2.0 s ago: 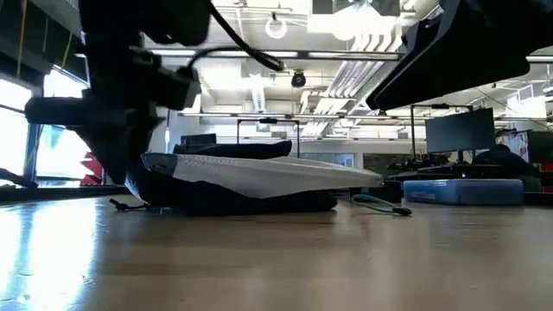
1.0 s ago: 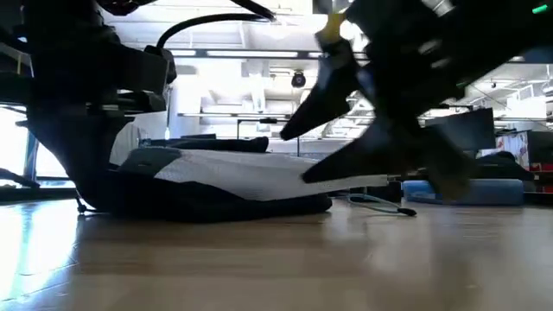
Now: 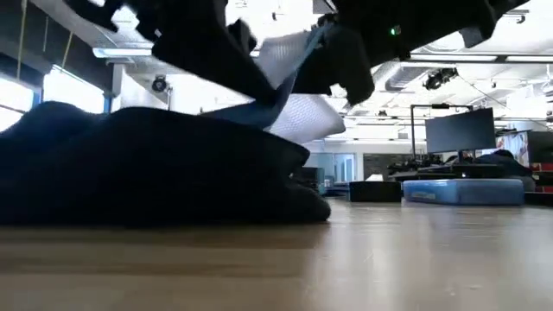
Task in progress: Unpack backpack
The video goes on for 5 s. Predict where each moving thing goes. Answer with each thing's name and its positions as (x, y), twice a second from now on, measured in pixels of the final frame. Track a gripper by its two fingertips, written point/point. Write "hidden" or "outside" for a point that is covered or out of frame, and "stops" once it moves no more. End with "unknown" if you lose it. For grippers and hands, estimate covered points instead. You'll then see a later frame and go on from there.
dark navy backpack: (138, 168) (112, 164) (112, 164) (109, 166) (106, 168) (105, 169) (111, 169) (105, 179) (90, 206) (66, 208) (60, 214)
white mesh zipper pouch with blue trim: (278, 97) (264, 117) (264, 119) (262, 128) (260, 136) (261, 143) (268, 139) (203, 93) (168, 61) (119, 77) (111, 96)
left gripper: (276, 104)/(268, 91) (233, 111)/(226, 99) (233, 83)/(245, 76) (239, 98)/(251, 91) (246, 113)/(257, 106) (248, 125)/(259, 118) (234, 130)/(243, 120) outside outside outside (238, 108)/(220, 99)
right gripper: (275, 85)/(281, 91) (256, 106)/(262, 114) (254, 111)/(261, 118) (258, 120)/(265, 129) (263, 130)/(270, 139) (267, 137)/(274, 145) (274, 129)/(280, 136) (233, 71)/(240, 79) outside outside outside

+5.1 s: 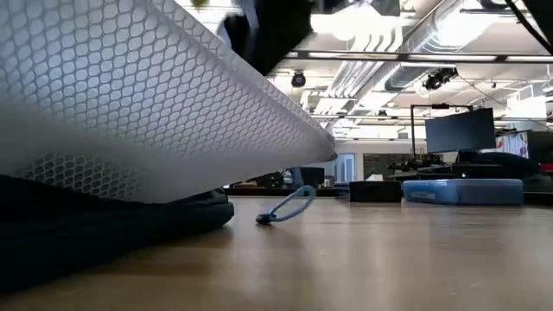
dark navy backpack: (60, 216) (60, 217) (66, 220) (90, 219) (124, 215) (159, 211) (201, 192) (247, 164) (293, 135) (323, 150) (332, 162)
white mesh zipper pouch with blue trim: (112, 99) (112, 101) (121, 100) (149, 93) (188, 83) (226, 73) (243, 61) (244, 47) (246, 33) (229, 41) (232, 57)
left gripper: (238, 108)/(220, 99) (258, 139)/(241, 131) (278, 144)/(260, 135) outside outside outside outside outside outside outside outside

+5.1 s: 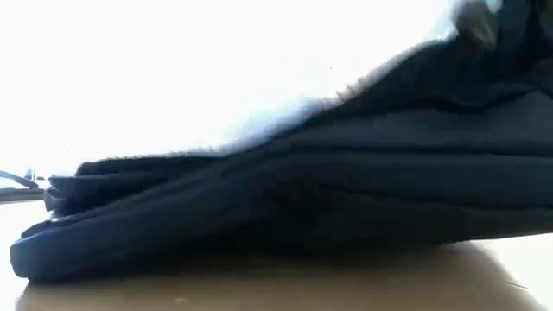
dark navy backpack: (333, 164) (458, 168) (460, 161) (462, 153) (451, 155) (432, 173) (403, 213) (391, 216) (382, 215) (388, 212) (394, 209)
white mesh zipper pouch with blue trim: (233, 60) (393, 117) (381, 101) (370, 85) (343, 99) (320, 122) (320, 141) (316, 141) (317, 139) (331, 150) (346, 162)
left gripper: outside (346, 151)/(363, 138) (338, 147)/(357, 134) (330, 143)/(351, 130) (313, 158)/(333, 145) (292, 167)/(309, 154) (331, 116)/(346, 102) (417, 65)/(428, 48) (407, 84)/(420, 62) (392, 125)/(408, 91) (376, 167)/(396, 121)

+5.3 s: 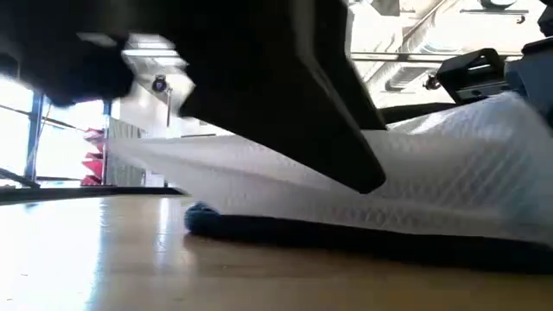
dark navy backpack: (397, 207) (426, 204) (449, 183) (458, 160) (445, 153) (415, 159) (395, 171) (408, 187) (416, 191) (426, 194) (441, 191)
white mesh zipper pouch with blue trim: (354, 168) (372, 122) (385, 124) (384, 127) (359, 125) (308, 125) (272, 127) (294, 129) (318, 125) (347, 122) (395, 122)
left gripper: (367, 192)/(389, 138) (391, 96)/(403, 79) (426, 106)/(441, 94) (430, 121)/(448, 108) (410, 134)/(428, 121) (389, 152)/(410, 137) (392, 157)/(419, 137) (421, 145)/(450, 120) (412, 111)/(432, 96) (399, 94)/(413, 84) (371, 141)/(386, 122)
right gripper: (536, 134)/(546, 143) outside outside outside outside outside outside outside outside (440, 82)/(452, 102) (455, 60)/(464, 74)

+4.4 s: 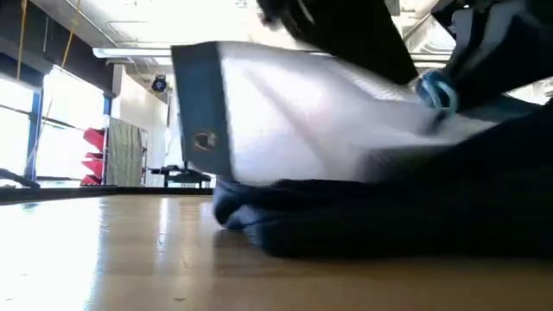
dark navy backpack: (423, 194) (438, 192) (451, 190) (462, 189) (481, 186) (488, 186) (496, 186) (494, 187) (479, 167) (468, 142) (459, 150)
white mesh zipper pouch with blue trim: (337, 123) (385, 122) (426, 121) (442, 121) (463, 118) (468, 112) (476, 110) (477, 113) (463, 113) (455, 114) (449, 117)
left gripper: (404, 85)/(418, 76) (377, 131)/(391, 114) (355, 177)/(370, 155) (360, 212)/(375, 196) (373, 201)/(386, 187) (405, 180)/(414, 165) (423, 182)/(433, 165) (410, 203)/(424, 185) (385, 152)/(399, 140) (372, 86)/(386, 76) (370, 95)/(385, 83)
right gripper: (436, 86)/(449, 107) (452, 64)/(461, 80) (464, 47)/(471, 59) (468, 49)/(475, 61) (494, 40)/(502, 52) (517, 18)/(526, 29) (531, 4)/(540, 16) outside outside outside outside

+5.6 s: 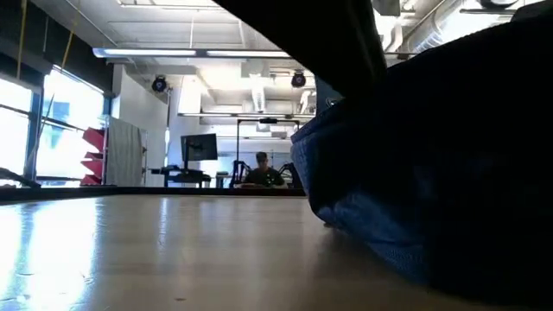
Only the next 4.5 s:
dark navy backpack: (449, 160) (444, 158) (439, 156) (430, 141) (419, 117) (428, 112) (429, 112) (413, 109) stops
white mesh zipper pouch with blue trim: (441, 121) (424, 119) (408, 117) (394, 91) (380, 48) (393, 43) (402, 56) hidden hidden hidden

